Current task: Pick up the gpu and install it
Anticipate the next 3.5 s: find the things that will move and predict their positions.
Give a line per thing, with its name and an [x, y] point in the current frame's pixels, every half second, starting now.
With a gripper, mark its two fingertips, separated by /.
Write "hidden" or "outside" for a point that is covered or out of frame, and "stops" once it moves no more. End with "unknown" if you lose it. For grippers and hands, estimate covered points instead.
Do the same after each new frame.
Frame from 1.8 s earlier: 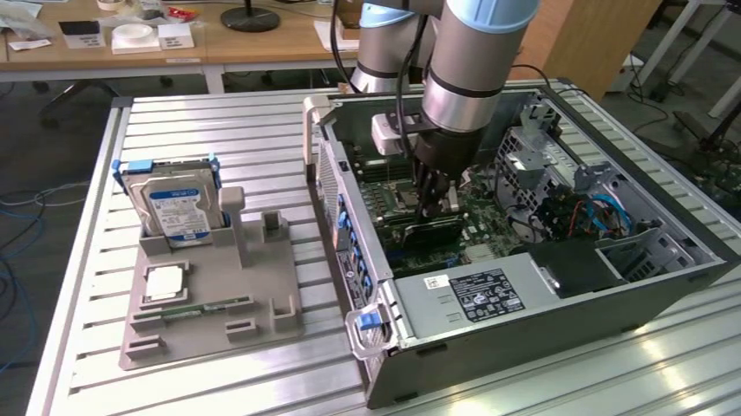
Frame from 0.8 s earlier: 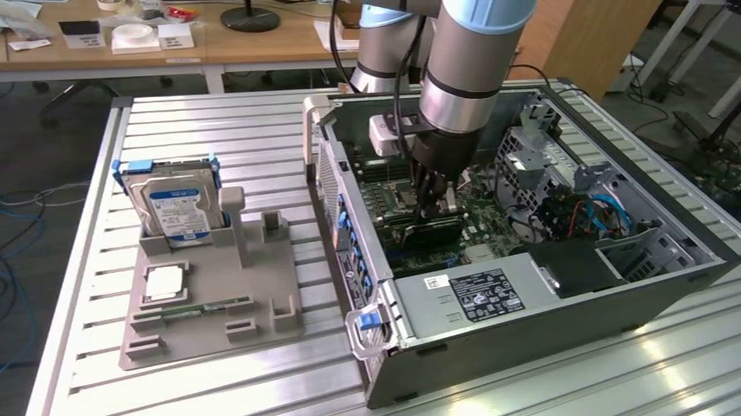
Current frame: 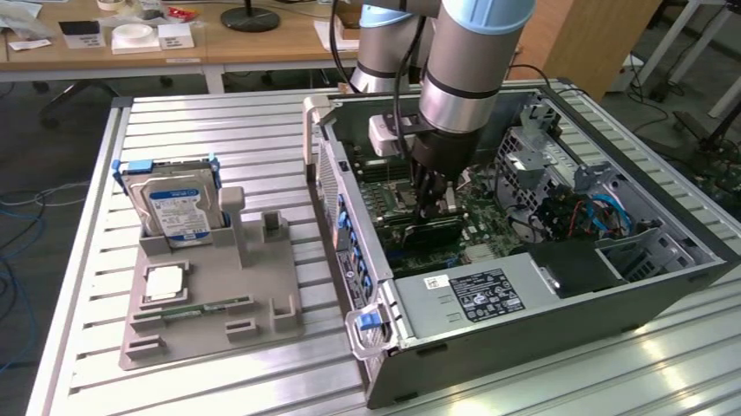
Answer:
gripper: [419, 221]/[419, 222] [419, 221]/[419, 222] [419, 220]/[420, 221] [421, 217]/[421, 217] [421, 214]/[422, 214] [423, 209]/[423, 210] [425, 202]/[425, 203] [426, 199]/[426, 199]

